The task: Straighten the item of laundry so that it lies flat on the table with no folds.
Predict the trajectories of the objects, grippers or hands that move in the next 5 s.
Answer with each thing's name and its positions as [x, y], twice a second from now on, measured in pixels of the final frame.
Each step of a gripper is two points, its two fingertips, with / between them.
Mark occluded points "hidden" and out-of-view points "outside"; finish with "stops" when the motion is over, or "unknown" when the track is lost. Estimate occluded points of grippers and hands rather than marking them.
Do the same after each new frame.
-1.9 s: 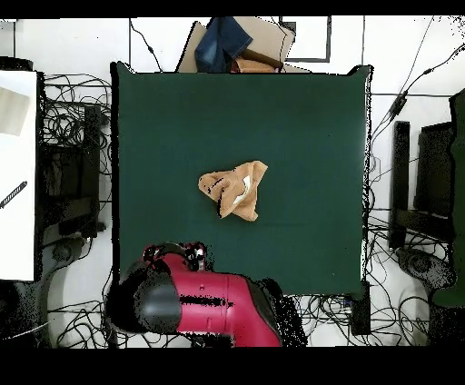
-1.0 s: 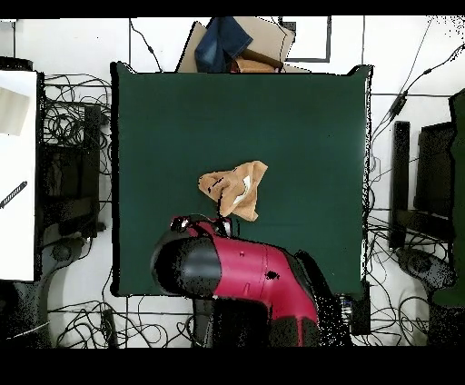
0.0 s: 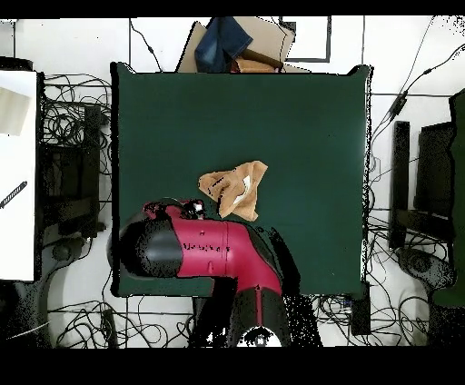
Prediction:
gripper: [178, 204]/[196, 202] [180, 195]/[197, 193] [192, 190]/[209, 189] [204, 186]/[220, 186] [199, 178]/[215, 178] [202, 168]/[220, 168] [203, 166]/[220, 166] [201, 166]/[218, 166] [200, 166]/[217, 165] [197, 163]/[214, 162] [201, 161]/[218, 161]

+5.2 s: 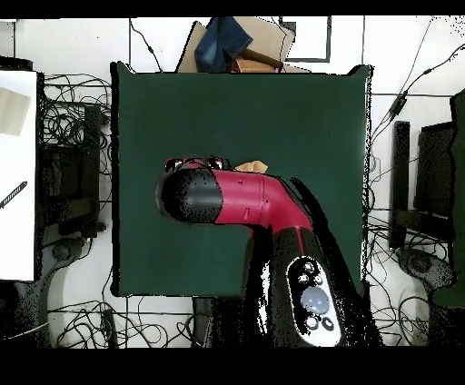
gripper: [190, 161]/[207, 160] [185, 160]/[202, 159] [203, 160]/[220, 159] [204, 161]/[221, 160] [204, 160]/[221, 160] [202, 158]/[219, 157] [205, 155]/[222, 155] [204, 157]/[220, 156] [199, 160]/[216, 160] [190, 160]/[206, 159] [174, 162]/[192, 160]

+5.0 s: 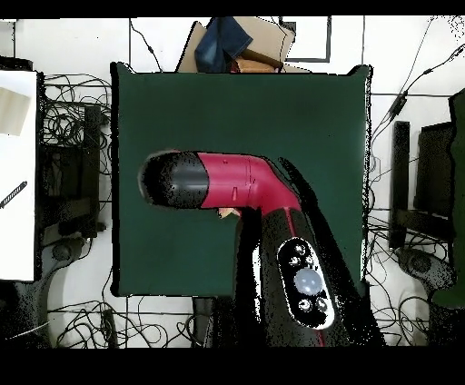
gripper: [174, 162]/[192, 160] [189, 146]/[209, 147] [238, 141]/[256, 144] [246, 143]/[264, 146] [230, 141]/[247, 141] [225, 141]/[243, 141] [233, 140]/[250, 141] [230, 144]/[247, 145] [231, 143]/[248, 144] [232, 140]/[249, 140] [232, 139]/[250, 139]

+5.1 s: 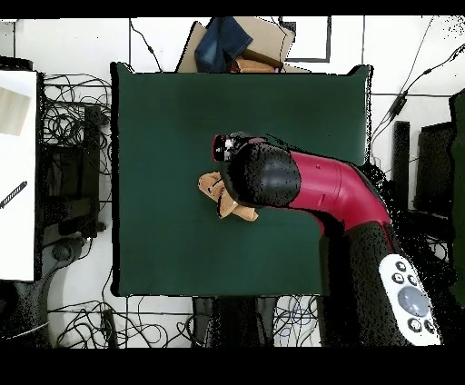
gripper: [232, 140]/[249, 141] [229, 144]/[245, 145] [227, 146]/[244, 147] [227, 146]/[244, 147] [227, 146]/[244, 147] [226, 147]/[243, 148] [223, 152]/[239, 153] [223, 156]/[239, 157] [225, 154]/[241, 154] stops

